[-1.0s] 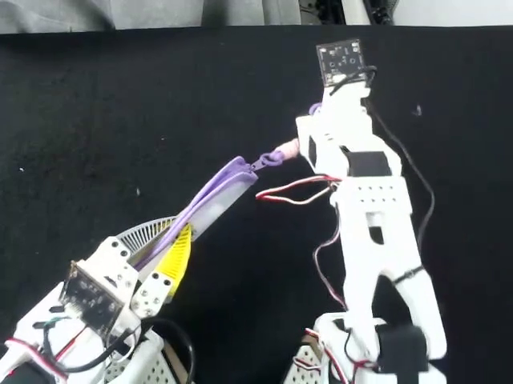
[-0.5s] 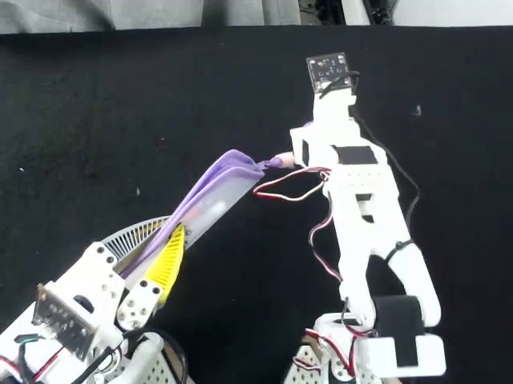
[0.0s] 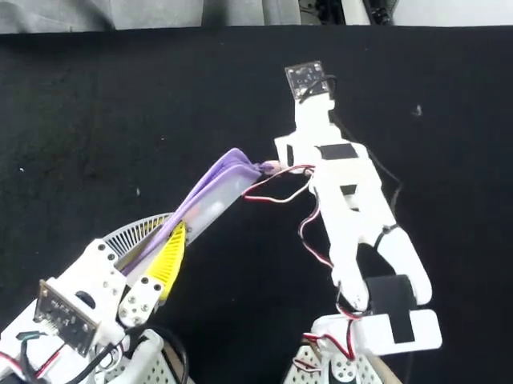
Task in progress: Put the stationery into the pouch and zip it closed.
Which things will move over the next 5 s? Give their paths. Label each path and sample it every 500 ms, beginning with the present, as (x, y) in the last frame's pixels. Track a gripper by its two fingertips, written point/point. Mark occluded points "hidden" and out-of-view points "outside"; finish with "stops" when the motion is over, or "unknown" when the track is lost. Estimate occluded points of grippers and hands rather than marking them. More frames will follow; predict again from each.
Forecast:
clear pouch with purple zipper: (190, 216) (171, 222) (156, 227) (165, 224) (202, 206) stops
left gripper: (176, 214)/(184, 222) (124, 211)/(133, 216) (96, 205)/(114, 213) (153, 195)/(207, 220) (154, 209)/(208, 236) (154, 212)/(208, 238) (155, 215)/(207, 240) (155, 216)/(201, 239) (142, 214)/(160, 222) (90, 216)/(97, 218) (98, 229)/(105, 230)
right gripper: (296, 162)/(301, 165) (302, 169)/(308, 172) (307, 173)/(312, 176) (309, 159)/(315, 162) (324, 139)/(329, 142) (299, 159)/(305, 162) (291, 162)/(300, 164) (288, 146)/(303, 144) (334, 140)/(345, 139) (342, 172)/(350, 171) (328, 201)/(335, 199)

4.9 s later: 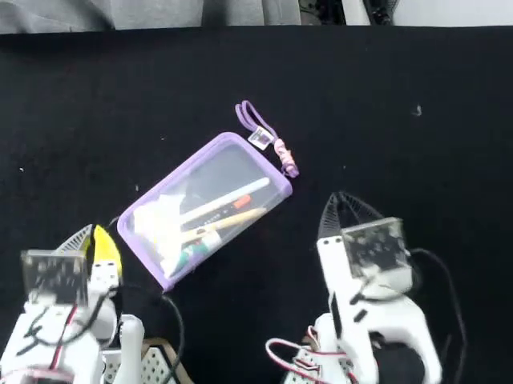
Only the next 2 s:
left gripper: (91, 224)/(98, 226) (116, 244)/(125, 246) (114, 252)/(122, 254) (123, 256)/(130, 258) (123, 256)/(130, 258)
right gripper: (333, 193)/(341, 191) (313, 229)/(320, 226) (317, 245)/(323, 244) (335, 251)/(341, 250) (336, 251)/(343, 250)

